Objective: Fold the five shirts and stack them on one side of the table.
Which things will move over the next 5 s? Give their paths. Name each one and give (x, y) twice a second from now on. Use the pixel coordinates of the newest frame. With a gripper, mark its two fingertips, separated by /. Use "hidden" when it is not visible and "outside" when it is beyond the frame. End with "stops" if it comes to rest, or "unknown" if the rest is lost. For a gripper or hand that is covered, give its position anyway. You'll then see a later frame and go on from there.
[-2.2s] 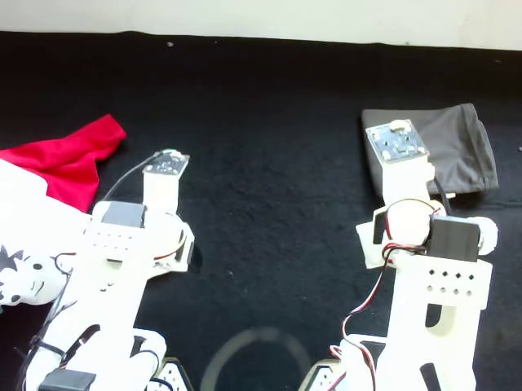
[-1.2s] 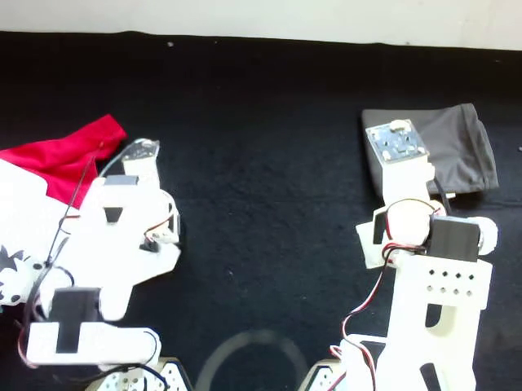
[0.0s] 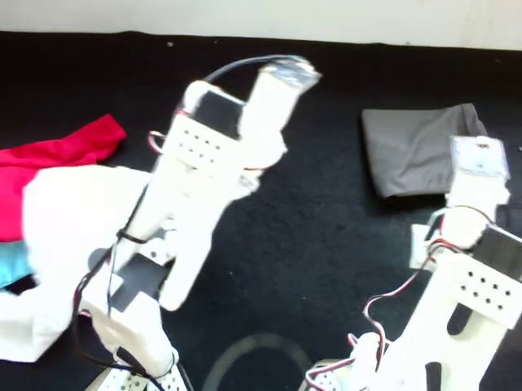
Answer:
white printed T-shirt: (94, 241) (181, 211) (190, 225) (189, 232) (182, 234) stops
left gripper: (227, 186)/(232, 190) (247, 160)/(254, 165) (200, 199)/(206, 203) (142, 235)/(148, 237) (101, 252)/(107, 254) (90, 251)/(96, 253) (89, 248)/(95, 249) (89, 248)/(95, 249) (89, 248)/(95, 249) (88, 246)/(95, 247) (87, 244)/(94, 245)
right gripper: (434, 246)/(442, 247) (451, 267)/(459, 270) (446, 264)/(455, 267) (395, 234)/(404, 235) (313, 189)/(328, 187) (264, 178)/(283, 175) (248, 186)/(267, 182) (255, 180)/(271, 177) (261, 182)/(269, 181) (264, 171)/(272, 169) (267, 159)/(274, 157)

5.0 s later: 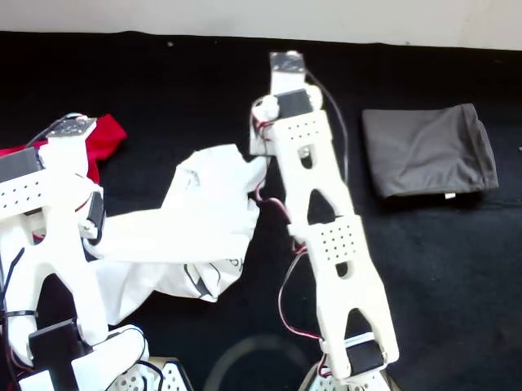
white printed T-shirt: (179, 231) (196, 215) (224, 182) (252, 148) (268, 147) (287, 166) (289, 197) (291, 221) (290, 219) (285, 222) (285, 222)
left gripper: (87, 244)/(94, 245) (110, 189)/(117, 191) (125, 137)/(135, 140) (141, 85)/(152, 88) (144, 86)/(156, 89) (155, 134)/(165, 138) (169, 198)/(179, 201) (177, 245)/(187, 248) (158, 224)/(175, 227) (153, 210)/(178, 213) (160, 220)/(189, 223)
right gripper: (267, 159)/(274, 157) (319, 116)/(327, 116) (371, 78)/(380, 76) (423, 41)/(434, 36) (449, 36)/(461, 30) (440, 59)/(450, 55) (421, 112)/(430, 111) (408, 154)/(416, 155) (411, 158)/(419, 160) (395, 181)/(403, 183) (392, 187)/(400, 188)

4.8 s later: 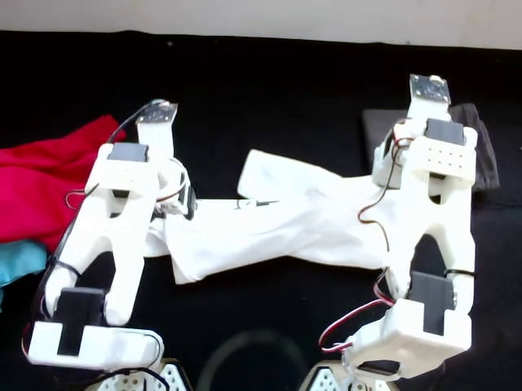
white printed T-shirt: (285, 222) (285, 222) (284, 220) (284, 220) (283, 213) (278, 191) (275, 181) (272, 171) (272, 178) (275, 211) (279, 243)
left gripper: (159, 217)/(189, 220) (161, 225)/(188, 226) (159, 219)/(183, 219) (166, 215)/(181, 216) (160, 188)/(168, 190) (134, 144)/(143, 145) (97, 145)/(108, 146) (60, 145)/(74, 148) (36, 152)/(52, 155) (33, 167)/(50, 170) (30, 183)/(48, 186)
right gripper: (392, 187)/(400, 188) (392, 187)/(400, 188) (392, 187)/(400, 188) (393, 186)/(402, 188) (402, 175)/(411, 176) (427, 131)/(436, 132) (464, 96)/(469, 98) (500, 62)/(502, 64) (520, 61)/(520, 63) (520, 108)/(520, 111) (520, 156)/(520, 160)

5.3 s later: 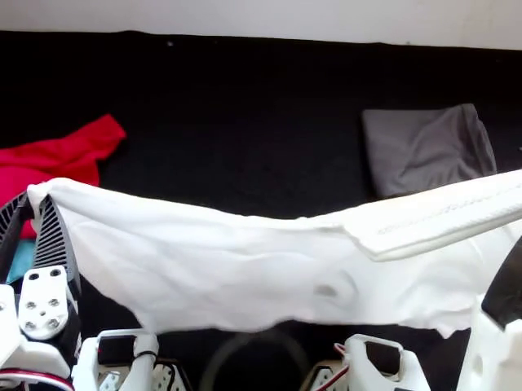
white printed T-shirt: (281, 262) (263, 222) (244, 182) (242, 178) (250, 199) (254, 203) (260, 209) (265, 213) stops
left gripper: (29, 192)/(47, 195) (56, 150)/(71, 152) (84, 108)/(95, 109) (107, 114)/(115, 115) (126, 152)/(134, 153) (122, 169)/(130, 171) (125, 204)/(132, 206) (130, 237)/(138, 240) (139, 260)/(147, 262) (144, 271)/(152, 274) (144, 272)/(152, 275)
right gripper: (520, 185)/(520, 189) (462, 127)/(466, 130) (402, 69)/(410, 70) (368, 68)/(377, 68) (351, 104)/(360, 104) (365, 113)/(374, 113) (369, 156)/(377, 156) (375, 201)/(383, 200) (378, 235)/(386, 235) (376, 243)/(384, 242) (375, 244)/(385, 242)

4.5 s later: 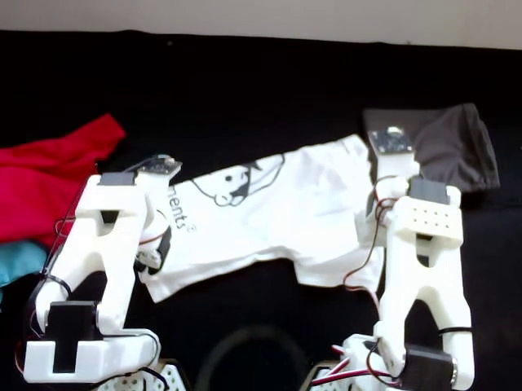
white printed T-shirt: (268, 213) (268, 213) (268, 213) (268, 213) (268, 213) (262, 208) (258, 204) stops
left gripper: (144, 271)/(152, 274) (144, 272)/(152, 275) (142, 276)/(162, 282) (131, 239)/(154, 246) (132, 213)/(149, 218) (129, 195)/(144, 199) (123, 175)/(139, 179) (117, 176)/(133, 180) (119, 214)/(134, 218) (134, 257)/(148, 261) (132, 248)/(146, 253)
right gripper: (376, 243)/(384, 242) (375, 244)/(385, 242) (371, 243)/(390, 241) (365, 224)/(389, 221) (342, 186)/(365, 183) (335, 176)/(356, 174) (343, 154)/(364, 152) (351, 132)/(374, 130) (354, 128)/(378, 126) (354, 138)/(379, 136) (353, 196)/(378, 193)

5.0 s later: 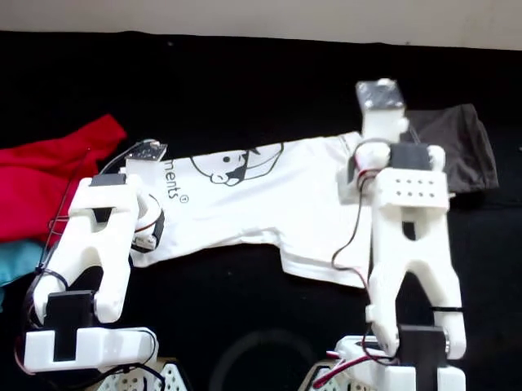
right gripper: (353, 196)/(378, 193) (325, 249)/(343, 239) (326, 260)/(341, 249) (330, 261)/(343, 251) (335, 261)/(348, 252) (341, 261)/(353, 252) (341, 262)/(354, 253) (322, 265)/(336, 254) (307, 268)/(321, 256) (312, 271)/(320, 264) (321, 265)/(326, 259)

